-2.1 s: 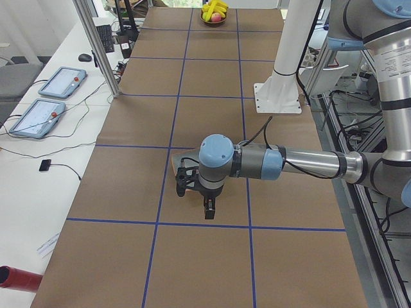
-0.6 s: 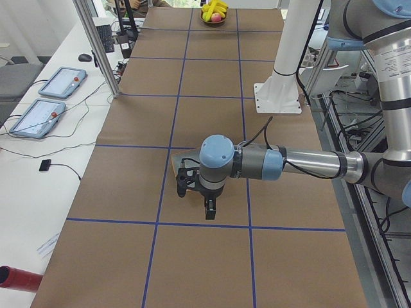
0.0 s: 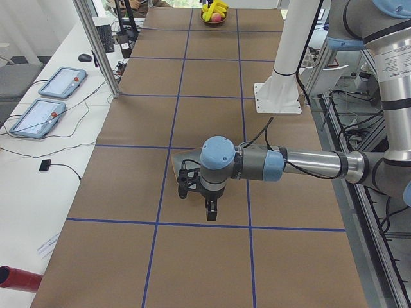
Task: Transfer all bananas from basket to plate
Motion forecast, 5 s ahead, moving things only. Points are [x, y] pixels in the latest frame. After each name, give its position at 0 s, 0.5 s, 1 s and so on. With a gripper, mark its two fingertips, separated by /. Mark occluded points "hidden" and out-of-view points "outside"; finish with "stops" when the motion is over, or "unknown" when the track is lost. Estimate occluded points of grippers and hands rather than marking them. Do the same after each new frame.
yellow banana: [210, 10] [210, 10] [209, 10] [207, 10] [202, 11] [193, 16] [184, 21] [184, 44] [187, 62] [194, 70] [197, 70]
robot's left gripper: [209, 217]/[209, 193] [210, 219]/[210, 195] [211, 220]/[210, 196] [211, 219]/[210, 196] [210, 219]/[210, 195] [210, 217]/[210, 194] [202, 211]/[203, 188] [176, 193]/[183, 171] [165, 167]/[178, 148] [172, 134]/[177, 114] [173, 106]/[171, 86]
robot's right gripper: [209, 10]/[201, 5] [214, 10]/[206, 6] [216, 11]/[208, 7] [211, 10]/[207, 8] [207, 7]/[203, 5] [197, 5]/[194, 3] [186, 20]/[183, 17] [183, 42]/[180, 40] [185, 63]/[184, 61] [191, 71]/[189, 69] [200, 74]/[198, 73]

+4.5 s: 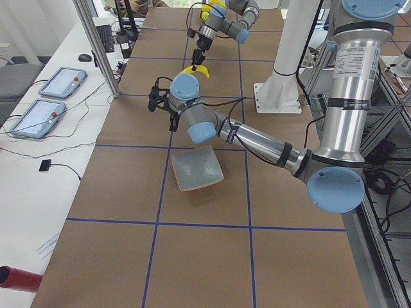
yellow banana: [195, 71] [197, 70] [199, 70] [201, 70] [199, 68] [198, 68] [198, 68] [198, 71] [195, 109] [192, 151] [192, 161]
robot's left gripper: [172, 130]/[177, 111] [174, 104]/[171, 85] [178, 87]/[170, 69] [186, 82]/[177, 65] [191, 79]/[183, 63] [193, 77]/[186, 63] [191, 73]/[188, 67] [190, 80]/[187, 74] [190, 114]/[187, 108] [190, 153]/[187, 147] [185, 172]/[183, 166]
robot's right gripper: [192, 71]/[190, 69] [201, 74]/[199, 73] [204, 72]/[202, 72] [203, 71]/[201, 71] [200, 69]/[198, 69] [199, 66]/[197, 67] [198, 66]/[196, 66] [199, 59]/[195, 61] [187, 58]/[184, 57] [184, 52]/[181, 47] [188, 40]/[183, 35]

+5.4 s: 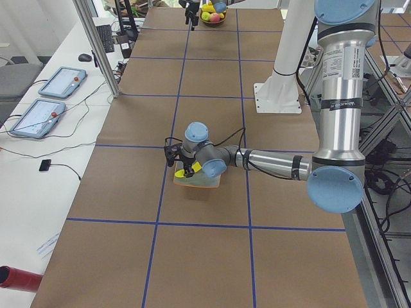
robot's left gripper: [184, 174]/[182, 163] [184, 170]/[180, 153] [183, 160]/[181, 143] [183, 156]/[182, 138] [183, 153]/[182, 135] [183, 152]/[182, 134] [183, 151]/[182, 133] [182, 151]/[181, 133] [181, 152]/[180, 134] [182, 151]/[180, 133] [179, 143]/[179, 125]
robot's right gripper: [191, 33]/[186, 27] [198, 23]/[192, 18] [205, 10]/[201, 5] [212, 4]/outside [217, 5]/[217, 0] [218, 6]/[219, 1] [218, 6]/[220, 3] [219, 7]/[220, 4] [216, 5]/[217, 3] outside outside

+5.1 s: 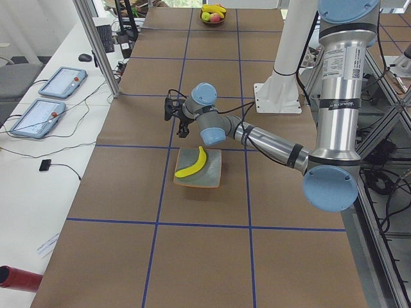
yellow banana: hidden [163, 13] [166, 25] [170, 39] [174, 53] hidden hidden hidden hidden hidden hidden
robot's left gripper: [179, 138]/[179, 120] [175, 104]/[175, 86] [178, 87]/[173, 68] [179, 76]/[172, 58] [182, 71]/[173, 54] [185, 67]/[177, 50] [186, 66]/[178, 49] [185, 66]/[178, 50] [184, 64]/[180, 56] [184, 66]/[181, 59] [185, 87]/[182, 80]
robot's right gripper: outside [169, 12]/[168, 10] [172, 29]/[170, 28] [174, 46]/[172, 45] [183, 59]/[181, 59] [191, 63]/[188, 63] [194, 64]/[192, 64] [199, 65]/[196, 66] [202, 61]/[198, 62] [201, 55]/[194, 57] [185, 45]/[181, 44]

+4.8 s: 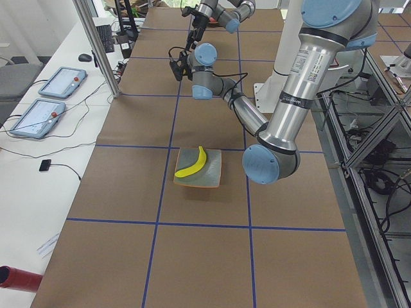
yellow banana: hidden hidden [198, 128] [197, 138] [195, 149] [195, 159] [201, 166] stops
robot's left gripper: [185, 76]/[182, 69] [184, 107]/[183, 100] [186, 136]/[188, 128] [185, 150]/[189, 144] [187, 147]/[193, 142] [187, 150]/[192, 146] [185, 155]/[194, 149] [186, 149]/[200, 140] [188, 142]/[200, 132] stops
robot's right gripper: [191, 49]/[185, 49] [181, 39]/[177, 36] [185, 28]/[180, 23] [194, 18]/[188, 13] [200, 13]/[194, 8] [205, 9]/[199, 5] [205, 8]/[200, 3] [207, 6]/[201, 1] [212, 3]/outside [213, 6]/[209, 1] [212, 10]/[209, 5]

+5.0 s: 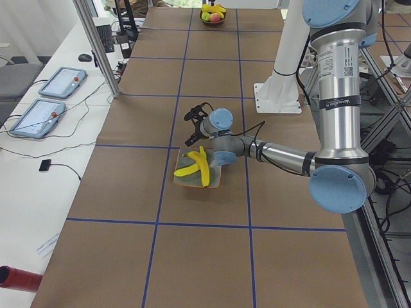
yellow banana: [215, 9] [215, 9] [215, 9] [214, 9] [213, 9] [213, 9] [213, 8] [196, 10] [174, 12] [163, 18] [163, 29]
robot's left gripper: [188, 142]/[201, 132] [187, 141]/[200, 131] [187, 140]/[200, 129] [186, 139]/[199, 128] [186, 139]/[199, 128] [186, 140]/[199, 128] [186, 136]/[197, 123] [184, 127]/[193, 113] [182, 101]/[186, 84] [180, 71]/[180, 52] [183, 55]/[185, 36]
robot's right gripper: [212, 9]/[209, 5] [212, 12]/[211, 8] [211, 14]/[211, 11] [211, 14]/[210, 11] [209, 12]/[208, 9] [206, 4]/[205, 1] outside outside [167, 5]/[167, 4] [158, 15]/[159, 15] [157, 28]/[159, 29]

